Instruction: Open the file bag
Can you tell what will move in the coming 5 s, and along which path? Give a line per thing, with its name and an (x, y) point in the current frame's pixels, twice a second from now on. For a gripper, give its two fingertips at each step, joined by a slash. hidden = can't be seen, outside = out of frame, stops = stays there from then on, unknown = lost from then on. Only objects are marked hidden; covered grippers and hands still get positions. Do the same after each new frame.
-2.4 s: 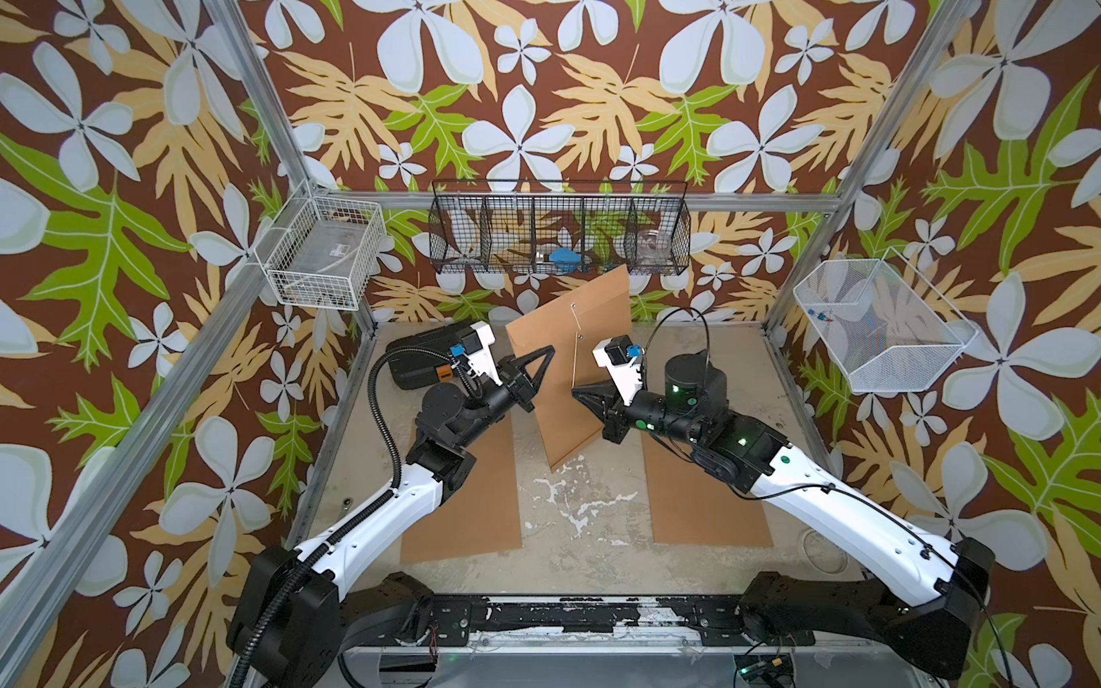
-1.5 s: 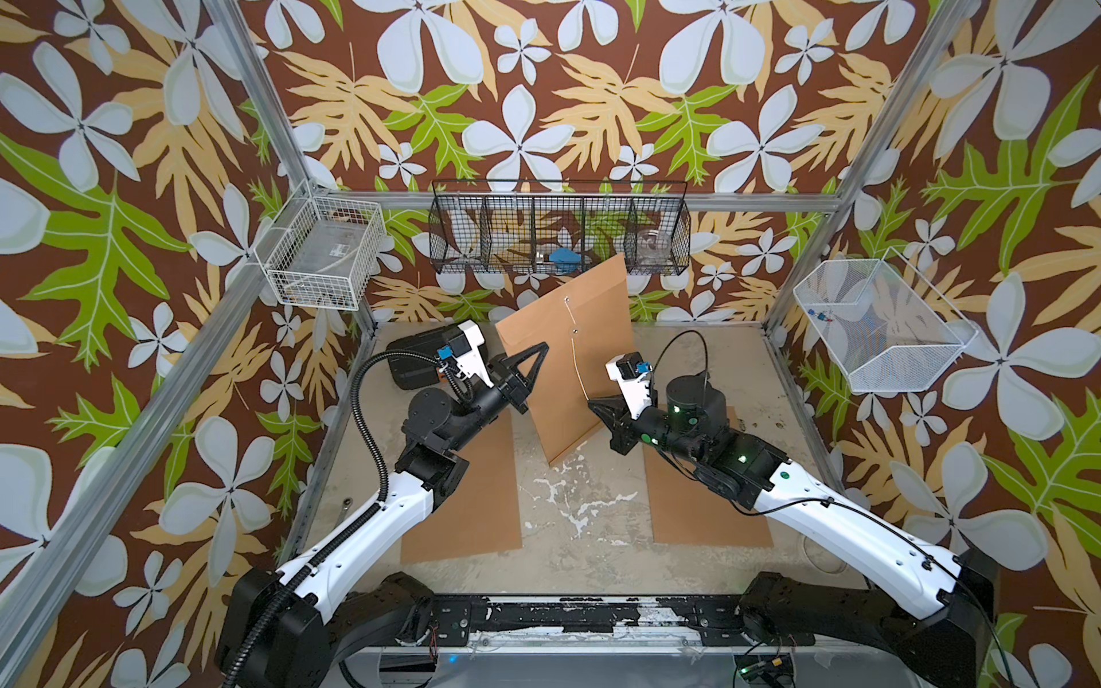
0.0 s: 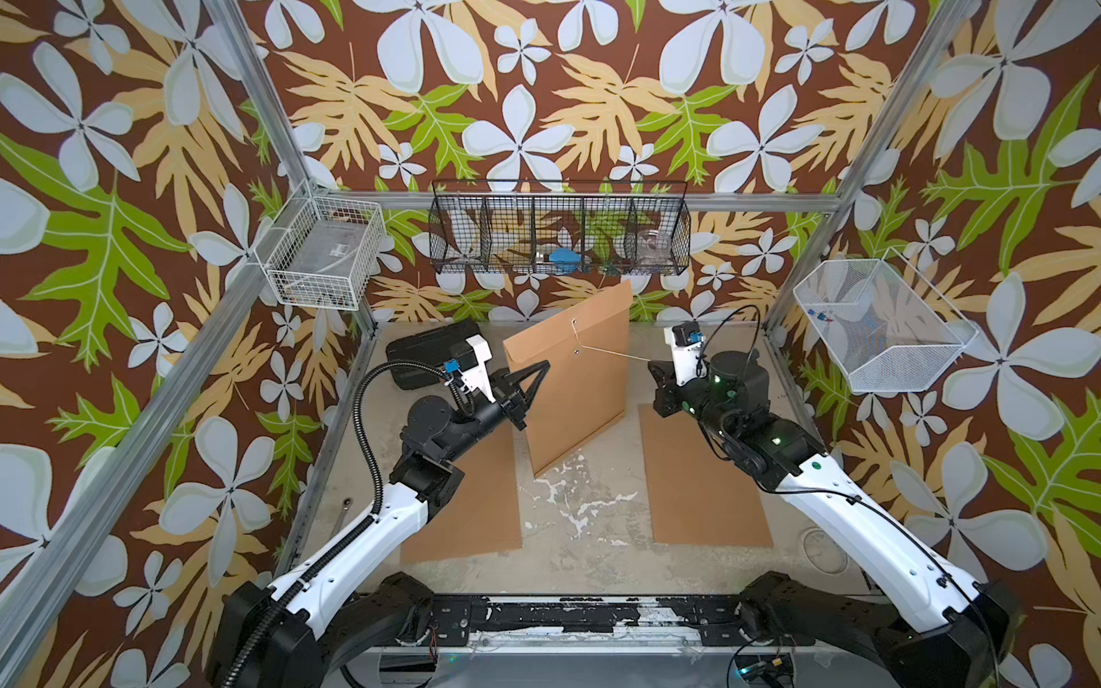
brown paper file bag: (573, 373) (575, 376) (573, 372) (574, 382) (591, 408) (592, 415) (595, 424) (598, 431) stops
robot's left gripper: (546, 362)/(547, 363) (551, 368)/(552, 368) (552, 356)/(553, 357) (553, 366)/(554, 367) (563, 388)/(564, 389) (564, 394)/(565, 395) (566, 397)/(567, 398) (568, 400)/(568, 401) (566, 398)/(568, 402) (565, 381)/(569, 390) (566, 368)/(570, 377)
robot's right gripper: (649, 365)/(649, 364) (651, 369)/(657, 367) (675, 376)/(694, 371) (673, 373)/(689, 367) (658, 377)/(668, 367) (659, 371)/(666, 359) (659, 370)/(664, 357) (655, 366)/(656, 360) (655, 366)/(655, 366) stops

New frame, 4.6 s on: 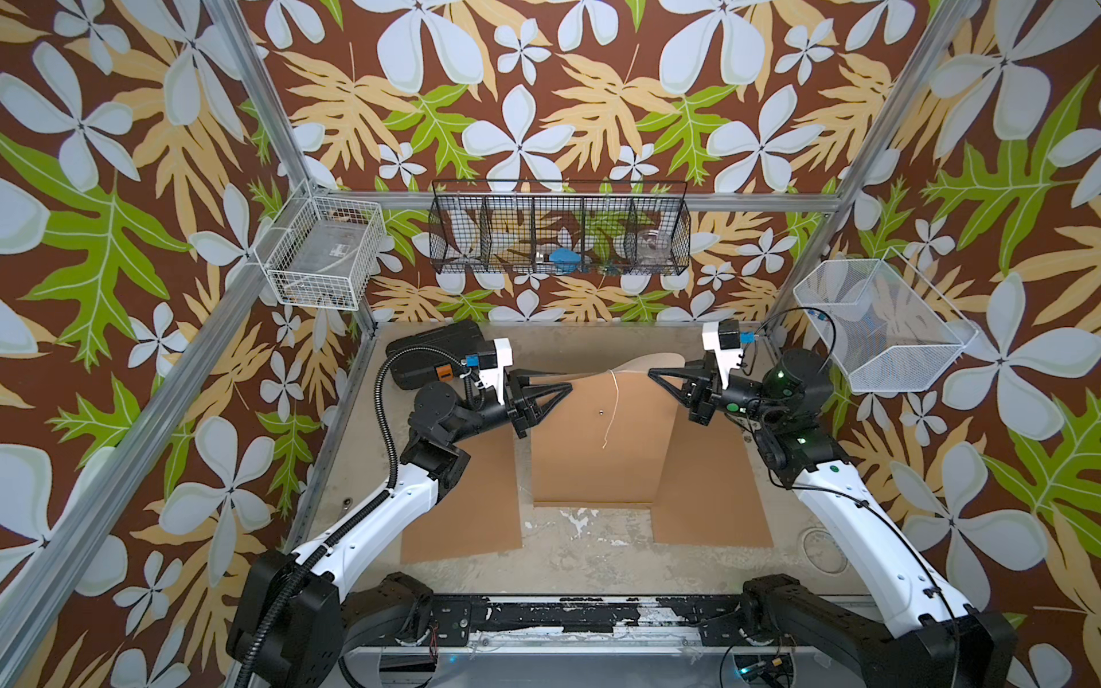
brown paper file bag: (600, 435) (599, 433) (599, 432) (596, 423) (592, 415) (590, 410) (595, 419) (602, 434) (601, 449) (593, 460) (586, 468)
robot's left gripper: (566, 377)/(570, 386) (567, 369)/(570, 375) (565, 372)/(565, 373) (553, 360)/(553, 360) (543, 350)/(544, 351) (540, 345)/(541, 345) (535, 344)/(542, 348) (501, 346)/(518, 353) (490, 359)/(510, 365) stops
robot's right gripper: (650, 371)/(650, 371) (647, 371)/(648, 371) (646, 374)/(647, 372) (644, 390)/(648, 379) (643, 397)/(647, 387) (642, 401)/(642, 401) (641, 403)/(641, 403) (640, 408)/(640, 408) (635, 421)/(636, 421) (629, 431)/(629, 431) (619, 439)/(620, 439)

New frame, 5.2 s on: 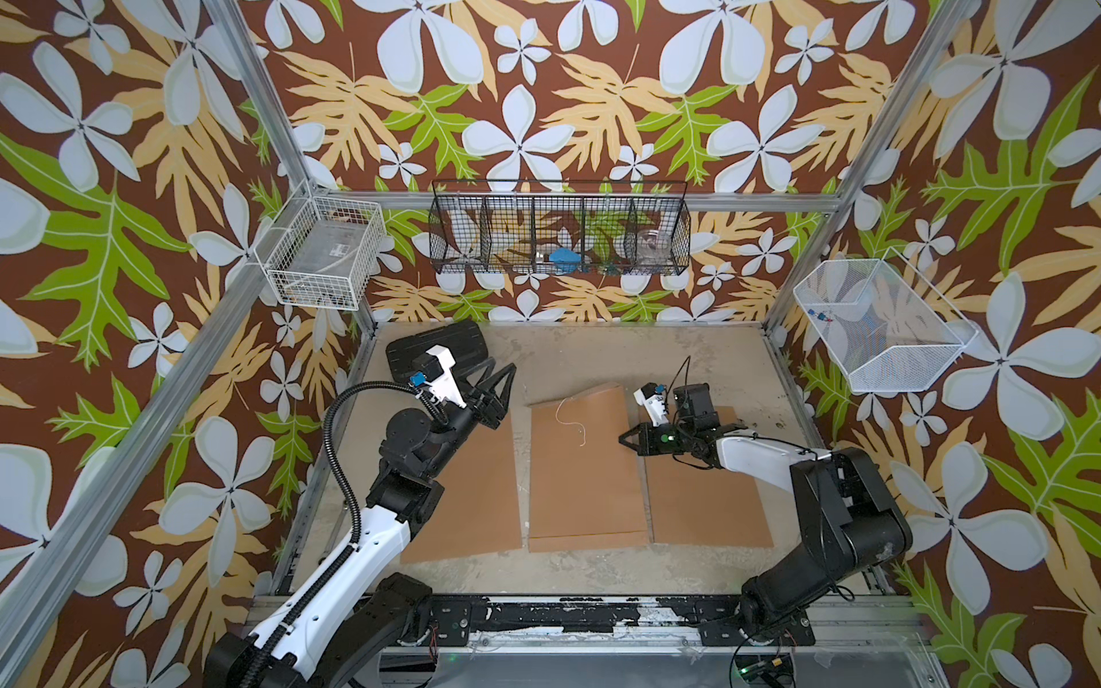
robot's left gripper: (494, 360)/(513, 366) (494, 360)/(513, 366) (494, 360)/(513, 366) (494, 360)/(513, 366) (494, 361)/(513, 367) (479, 370)/(501, 369) (442, 417)/(465, 408) (423, 441)/(445, 431) (411, 459)/(432, 448) (401, 465)/(421, 454) (403, 466)/(423, 456)
robot's right gripper: (620, 440)/(620, 440) (622, 445)/(623, 445) (624, 447)/(629, 447) (625, 446)/(634, 447) (630, 440)/(639, 441) (630, 435)/(640, 436) (600, 447)/(610, 446) (561, 468)/(571, 466) (529, 482)/(540, 481) (516, 487)/(528, 486) (512, 487)/(524, 486)

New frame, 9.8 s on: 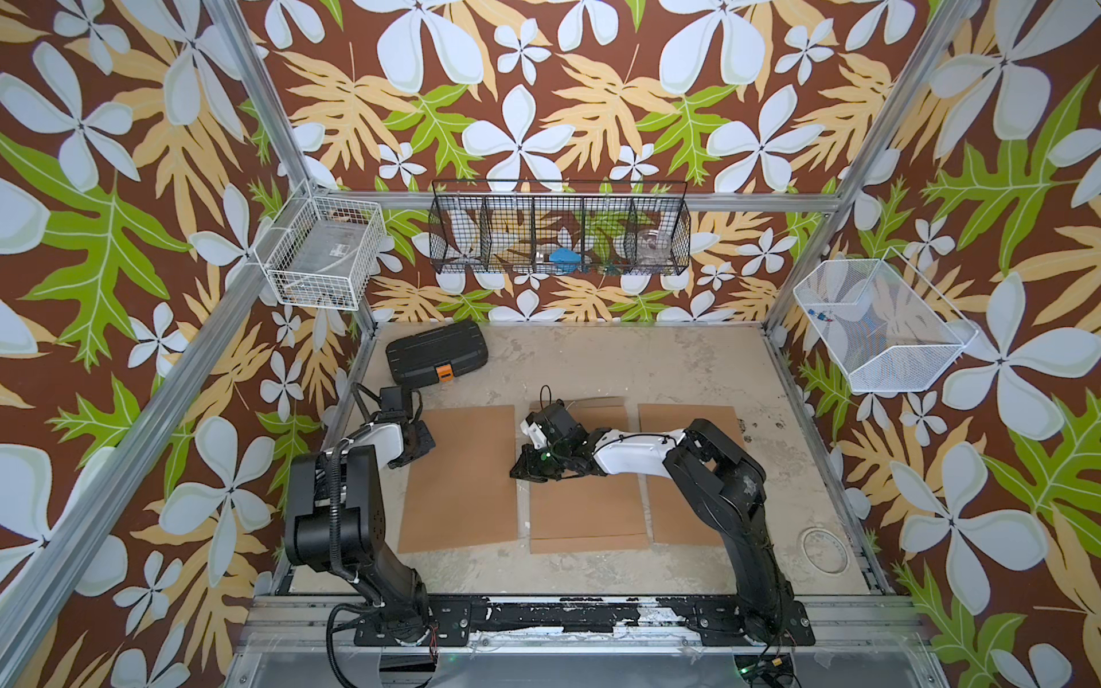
brown paper file bag: (461, 476) (461, 476) (458, 461) (458, 453) (459, 448) (466, 447) (471, 442) (476, 436) (476, 424) (479, 406) (503, 390)
robot's left gripper: (415, 454)/(423, 450) (415, 454)/(424, 449) (411, 428)/(431, 415) (397, 390)/(424, 371) (432, 372)/(470, 354) (459, 374)/(497, 359) (474, 365)/(495, 357) (482, 359)/(487, 358) (482, 351)/(483, 351) (475, 331)/(477, 330) (471, 320)/(472, 320)
robot's right gripper: (510, 475)/(512, 475) (512, 476)/(512, 476) (508, 461)/(508, 461) (504, 450)/(504, 450) (503, 442)/(503, 442) (505, 437)/(506, 437) (505, 431)/(505, 431) (505, 430)/(506, 429) (492, 435)/(503, 428) (506, 445)/(520, 434) (552, 407)/(565, 401)

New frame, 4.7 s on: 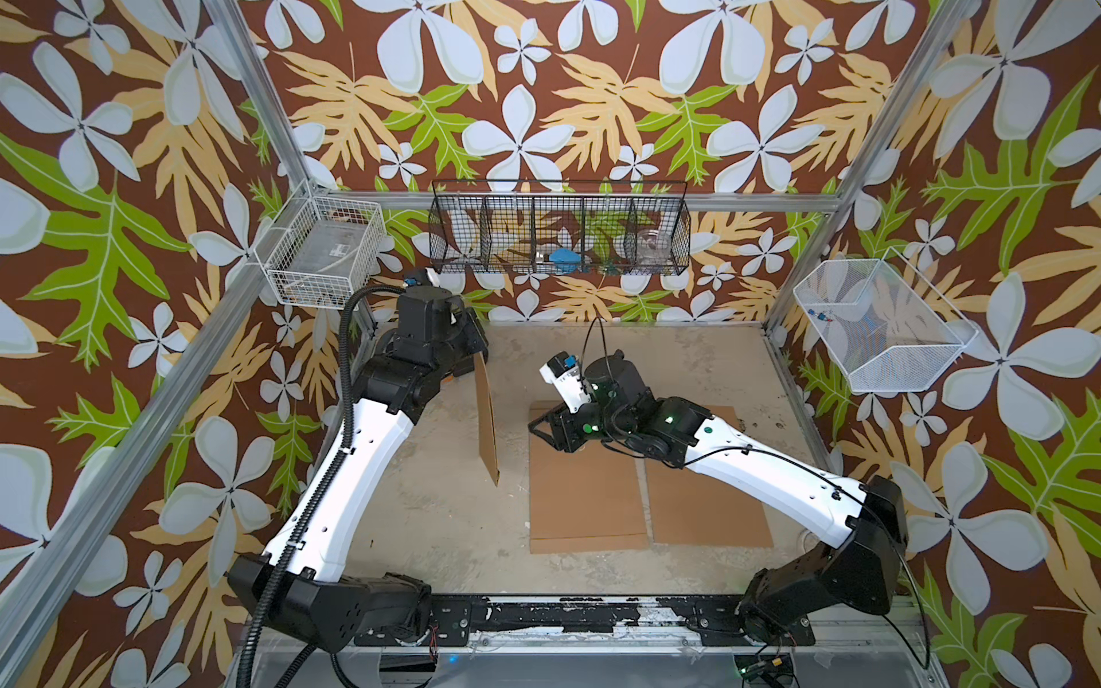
brown paper file bag: (483, 397) (516, 386) (548, 374) (566, 377) (575, 389) (579, 393) (590, 393) (588, 389) (585, 390) (581, 384) (557, 360)
robot's left gripper: (473, 323)/(474, 322) (471, 318)/(472, 318) (505, 334)/(506, 335) (527, 350)/(528, 351) (532, 362)/(533, 364) (535, 363)/(536, 364) (535, 352)/(536, 353) (533, 350)/(540, 358) (538, 353)/(544, 360) (540, 354)/(541, 355) (526, 341)/(527, 342)
robot's right gripper: (528, 429)/(542, 420) (564, 400)/(576, 394) (597, 377)/(608, 371) (620, 368)/(627, 357) (625, 355)/(631, 341) (625, 361)/(626, 346) (627, 360)/(627, 360) (627, 363)/(627, 363) (623, 364)/(623, 363) (623, 362)/(624, 355) (647, 355)/(653, 350)

